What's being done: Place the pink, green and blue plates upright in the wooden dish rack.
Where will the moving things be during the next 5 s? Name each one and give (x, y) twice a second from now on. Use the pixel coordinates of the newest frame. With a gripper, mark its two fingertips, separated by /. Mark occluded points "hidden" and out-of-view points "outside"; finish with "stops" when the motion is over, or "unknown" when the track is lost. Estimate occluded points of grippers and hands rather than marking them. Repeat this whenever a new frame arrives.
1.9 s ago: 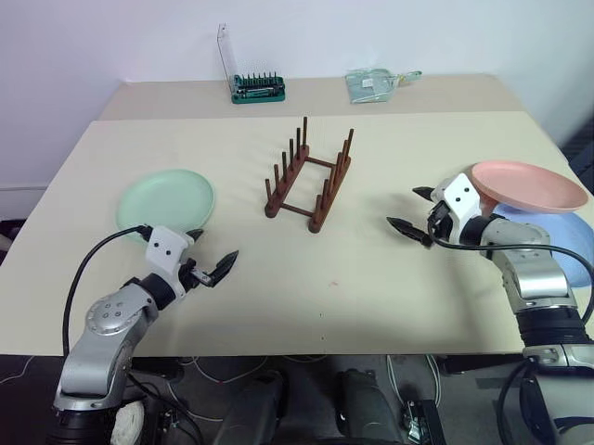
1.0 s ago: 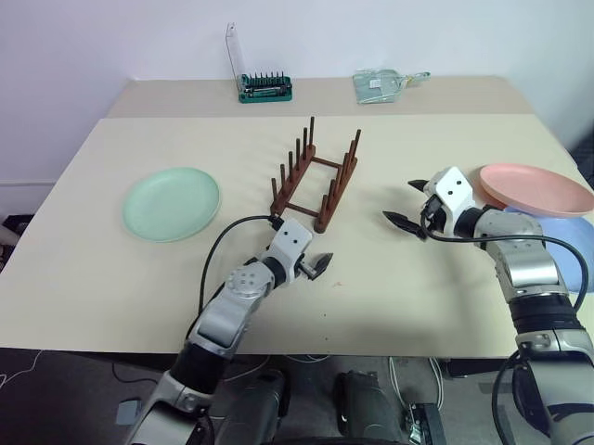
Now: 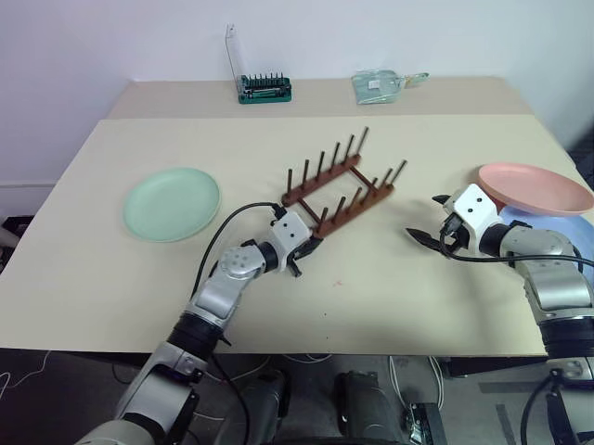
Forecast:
wooden dish rack: (341, 188) (369, 210) (372, 211) (367, 200) (357, 185) (357, 183) (356, 180) (354, 179) (368, 181) stops
pink plate: (536, 189) (534, 187) (538, 189) (529, 187) (519, 183) (519, 183) (519, 182) (526, 130) (430, 89) (418, 94) (423, 110)
green plate: (173, 204) (169, 206) (173, 204) (169, 206) (163, 210) (163, 210) (163, 210) (160, 210) (173, 204) stops
blue plate: (554, 246) (551, 244) (556, 246) (548, 243) (538, 238) (537, 238) (537, 237) (533, 237) (548, 243) stops
left gripper: (312, 229)/(324, 238) (328, 234)/(333, 252) (325, 256)/(328, 265) (321, 238)/(324, 242) (319, 218)/(324, 222) (333, 223)/(337, 228) (346, 228)/(351, 234) (345, 229)/(350, 235) (331, 214)/(335, 220) stops
right gripper: (406, 229)/(432, 197) (425, 246)/(454, 217) (426, 246)/(435, 234) (413, 232)/(416, 227) (413, 213)/(417, 208) (449, 206)/(452, 198) (486, 199)/(487, 189) (501, 167)/(503, 158) (426, 97)/(432, 93) (421, 90)/(428, 87) (427, 106)/(434, 104)

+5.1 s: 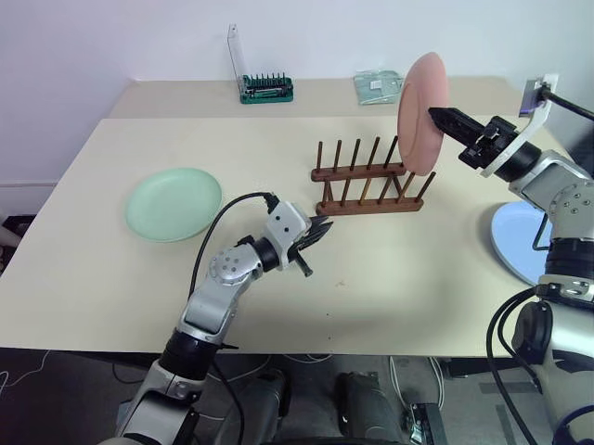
wooden dish rack: (368, 181) (368, 181) (353, 181) (362, 181) (362, 181) (359, 181) (355, 181) (352, 181) stops
pink plate: (423, 114) (427, 146) (405, 141) (416, 145) (416, 145) (412, 144) (408, 143) (404, 142) stops
green plate: (174, 204) (174, 204) (154, 210) (167, 206) (167, 207) (224, 171) (284, 124) (282, 120) (355, 63) (358, 123) (360, 145)
blue plate: (549, 244) (549, 244) (527, 235) (538, 243) (538, 243) (535, 241) (530, 238) (525, 235) stops
left gripper: (329, 216)/(334, 222) (329, 215)/(333, 221) (186, 163)/(225, 164) (108, 227)/(125, 237) (129, 231)/(133, 238) (176, 177)/(180, 183) (227, 115)/(231, 121) (137, 91)/(166, 62) (200, 176)/(231, 184) (289, 211)/(308, 232) (292, 215)/(312, 235)
right gripper: (428, 109)/(434, 108) (434, 118)/(441, 116) (391, 108)/(422, 57) (295, 218)/(307, 172) (297, 230)/(310, 185) (289, 212)/(295, 176) (278, 188)/(276, 161) (280, 176)/(277, 167) (344, 76)/(353, 74) (352, 111)/(359, 109) (343, 116)/(357, 113)

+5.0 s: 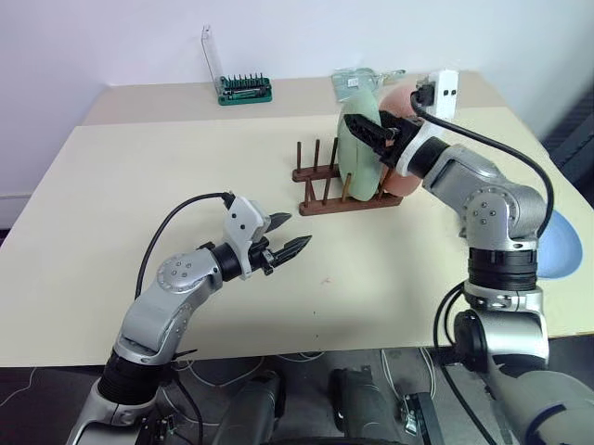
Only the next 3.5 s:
blue plate: (525, 234) (531, 238) (527, 230) (487, 193) (389, 123) (291, 52) (305, 120) (314, 148)
left gripper: (292, 215)/(312, 235) (310, 222)/(328, 246) (323, 230)/(337, 255) (309, 226)/(325, 250) (277, 215)/(295, 235) (244, 203)/(265, 220) (251, 211)/(272, 229) (254, 212)/(275, 230)
right gripper: (343, 116)/(357, 113) (464, 110)/(495, 89) (467, 221)/(485, 206) (443, 197)/(450, 187) (366, 110)/(374, 104) (289, 23)/(298, 21) (298, 83)/(305, 80) (311, 62)/(337, 58)

